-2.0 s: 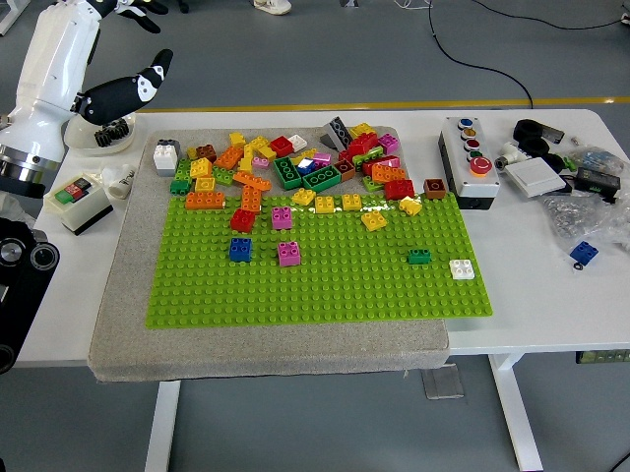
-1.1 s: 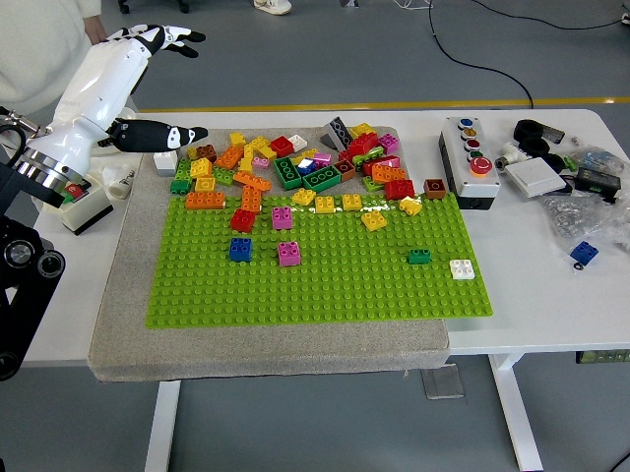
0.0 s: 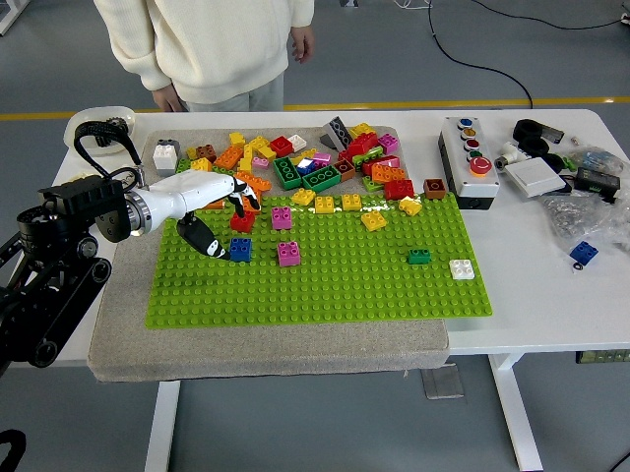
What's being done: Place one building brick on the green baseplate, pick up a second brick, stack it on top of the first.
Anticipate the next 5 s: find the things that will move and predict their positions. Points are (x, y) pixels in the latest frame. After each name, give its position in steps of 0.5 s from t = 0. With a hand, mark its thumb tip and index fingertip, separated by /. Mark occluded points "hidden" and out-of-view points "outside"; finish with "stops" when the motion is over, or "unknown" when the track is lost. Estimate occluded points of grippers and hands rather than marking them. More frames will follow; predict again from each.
white and black robot hand: (230, 257)/(243, 216) (241, 255)/(248, 216) (243, 262)/(247, 226) (240, 265)/(241, 231) (240, 265)/(241, 233) (242, 265)/(241, 235) (243, 265)/(241, 237) (241, 261)/(241, 238) (244, 261)/(242, 237) (244, 256)/(240, 233) (242, 265)/(240, 241)
human hand on the left: (181, 109)/(174, 116) (211, 109)/(206, 117) (240, 96)/(238, 103) (233, 96)/(232, 106) (230, 96)/(229, 106) outside outside outside outside outside outside
human hand on the right: (295, 55)/(301, 63) (354, 95)/(357, 101) (382, 110)/(387, 118) (378, 111)/(383, 119) (380, 94)/(382, 102) (385, 71)/(384, 79) outside outside outside outside outside

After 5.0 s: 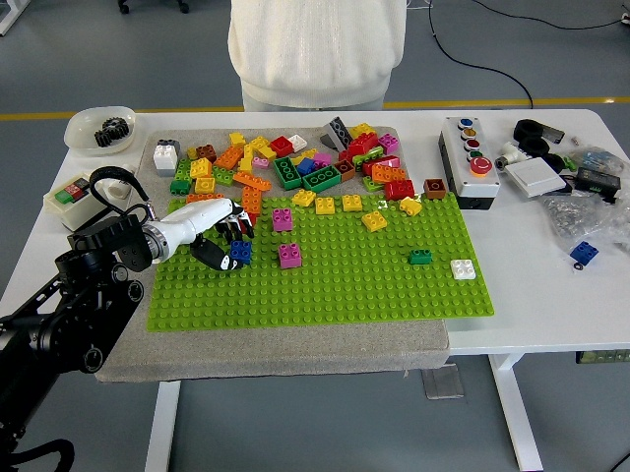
white and black robot hand: (242, 265)/(240, 241) (241, 262)/(240, 237) (233, 260)/(235, 234) (237, 250)/(234, 229) (239, 251)/(238, 229) (245, 257)/(243, 227) (246, 256)/(243, 223) (249, 256)/(247, 221) (255, 257)/(257, 221) (252, 251)/(257, 216) (244, 245)/(249, 212)
human hand on the left: outside outside outside outside outside outside outside outside (190, 115)/(187, 132) (211, 194)/(207, 213) (234, 242)/(232, 263)

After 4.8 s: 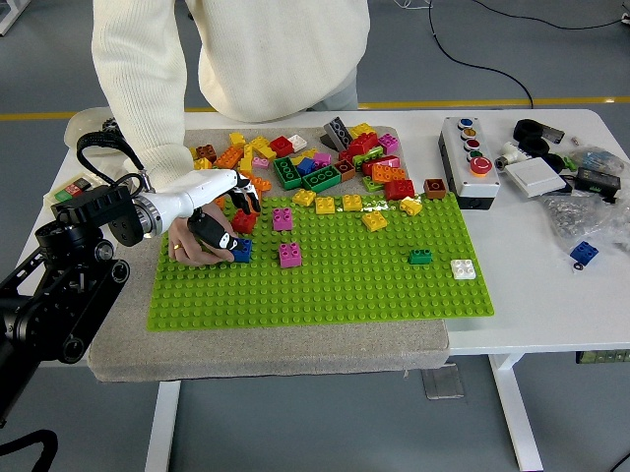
white and black robot hand: (243, 247)/(249, 213) (245, 242)/(250, 209) (247, 257)/(254, 227) (245, 264)/(251, 238) (241, 270)/(245, 245) (239, 269)/(242, 247) (241, 263)/(244, 239) (241, 265)/(243, 240) (241, 268)/(241, 243) stops
human hand on the left: (236, 238)/(232, 259) (229, 247)/(230, 268) (175, 106)/(173, 120) outside outside outside outside outside outside outside outside

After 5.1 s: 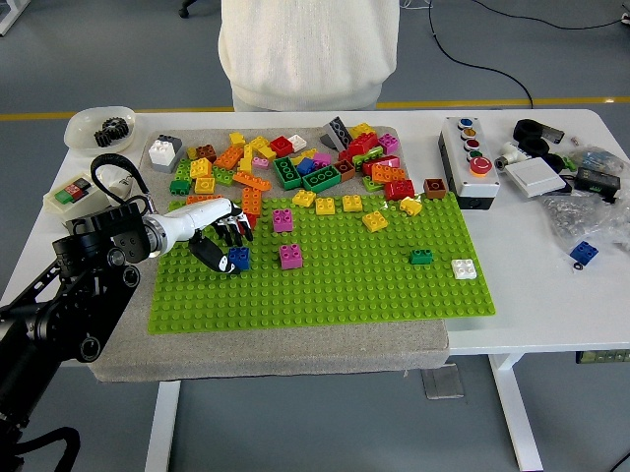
blue square brick: (238, 259) (236, 263) (236, 255) (234, 248) (234, 248) (236, 259) (245, 271) (253, 277) (261, 286) (266, 287) (270, 290)
white and black robot hand: (239, 271)/(240, 246) (238, 275)/(235, 251) (239, 267)/(234, 243) (236, 262)/(231, 236) (237, 262)/(229, 236) (240, 274)/(231, 247) (248, 285)/(241, 258) (257, 292)/(248, 265) (265, 300)/(257, 273) (270, 302)/(262, 274) (274, 305)/(265, 277)

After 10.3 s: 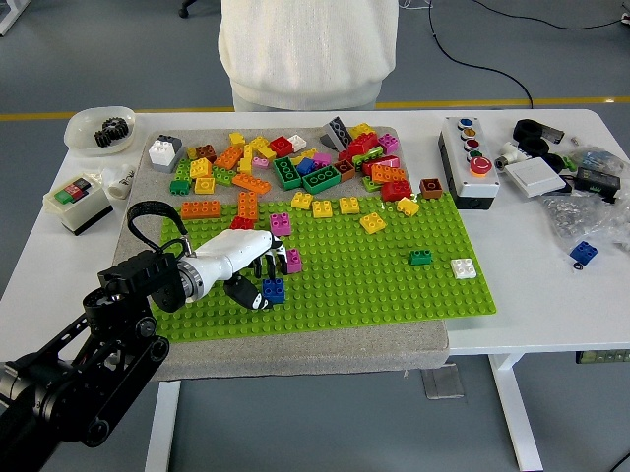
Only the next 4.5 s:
white and black robot hand: (272, 306)/(272, 280) (272, 300)/(272, 274) (272, 295)/(269, 268) (282, 301)/(266, 268) (295, 306)/(278, 268) (296, 311)/(278, 274) (297, 311)/(278, 274) (293, 297)/(273, 260) (281, 302)/(271, 265) (280, 311)/(271, 273)

